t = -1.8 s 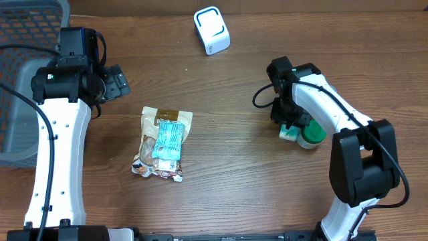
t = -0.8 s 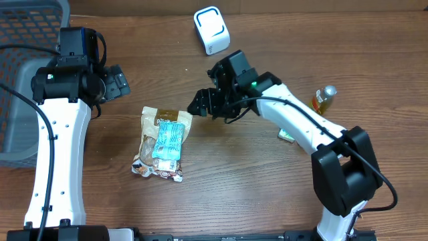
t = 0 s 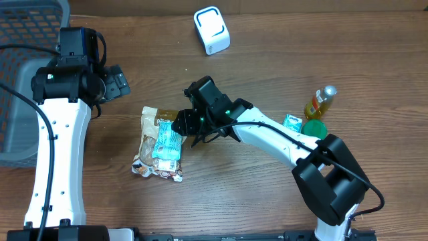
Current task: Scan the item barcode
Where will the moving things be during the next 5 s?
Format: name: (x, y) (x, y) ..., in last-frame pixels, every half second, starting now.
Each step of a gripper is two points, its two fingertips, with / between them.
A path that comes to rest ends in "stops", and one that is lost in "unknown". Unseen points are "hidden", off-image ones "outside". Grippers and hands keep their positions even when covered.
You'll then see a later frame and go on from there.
teal wipes packet: (169, 141) (173, 139) (184, 135) (195, 130) (213, 130) stops
robot's right gripper: (176, 128)/(187, 127) (176, 137)/(186, 137) (176, 140)/(176, 140) (199, 126)/(199, 126) (221, 125)/(237, 127) (220, 129)/(227, 129) (217, 146)/(222, 146) (207, 127)/(213, 127) (208, 127)/(215, 126) (206, 125)/(214, 124) (205, 140)/(214, 139)

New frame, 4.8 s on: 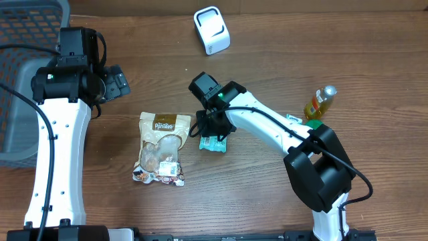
robot's right gripper: (206, 133)/(214, 132) (204, 142)/(214, 141) (212, 102)/(224, 103) (209, 106)/(226, 107) (209, 109)/(230, 109) (202, 103)/(219, 104) (194, 108)/(202, 108) (196, 108)/(203, 108) (205, 116)/(212, 115) (212, 117)/(221, 117) (219, 119)/(228, 120)

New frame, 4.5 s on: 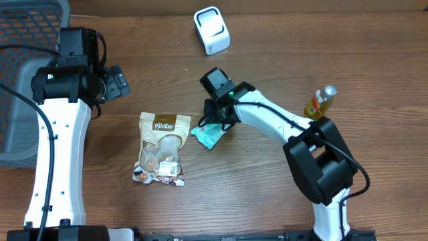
robot's right gripper: (212, 117)/(221, 117) (219, 119)/(228, 120) (221, 114)/(235, 115) (243, 119)/(267, 121) (242, 121)/(269, 122) (242, 122)/(269, 121) (237, 125)/(264, 122) (233, 126)/(260, 122) stops

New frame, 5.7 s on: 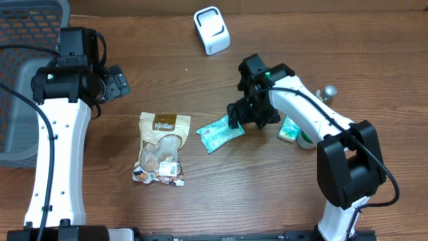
robot's right gripper: (232, 126)/(260, 122) (232, 126)/(260, 121) (232, 127)/(259, 122) (229, 127)/(252, 122) (227, 129)/(243, 125) (224, 131)/(239, 128) (225, 131)/(240, 128) (227, 130)/(237, 129) (229, 130)/(235, 129) (229, 130)/(237, 129) (228, 130)/(239, 129)

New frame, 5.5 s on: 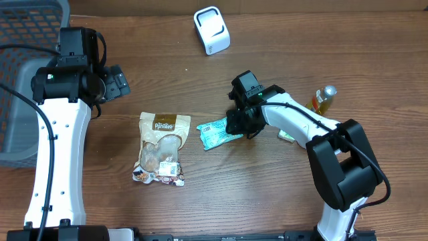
teal wipes packet: (220, 132) (222, 131) (223, 131) (223, 133) (223, 133) (223, 133) (223, 133) (223, 132) (222, 128) (227, 137) (227, 137)
robot's right gripper: (230, 130)/(236, 129) (232, 130)/(233, 130) (236, 127)/(236, 127) (236, 129)/(236, 129) (236, 129)/(236, 129) (236, 129)/(236, 129) (236, 128)/(236, 128) (236, 128)/(236, 128) (235, 120)/(235, 120) (244, 132)/(244, 132) (244, 132)/(244, 132)

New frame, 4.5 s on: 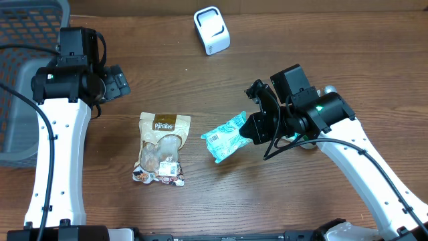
teal wipes packet: (227, 137) (227, 137) (228, 136) (229, 116) (230, 60) hidden hidden (227, 9) (224, 14) (217, 23) (213, 29)
robot's right gripper: (244, 132)/(244, 132) (244, 132)/(244, 132) (244, 133)/(244, 133) (247, 108)/(247, 108) (246, 50)/(246, 50) (216, 37)/(216, 37) (211, 17)/(211, 17) (226, 9)/(226, 9) (223, 15)/(223, 15) (222, 24)/(222, 24) (216, 32)/(216, 32)

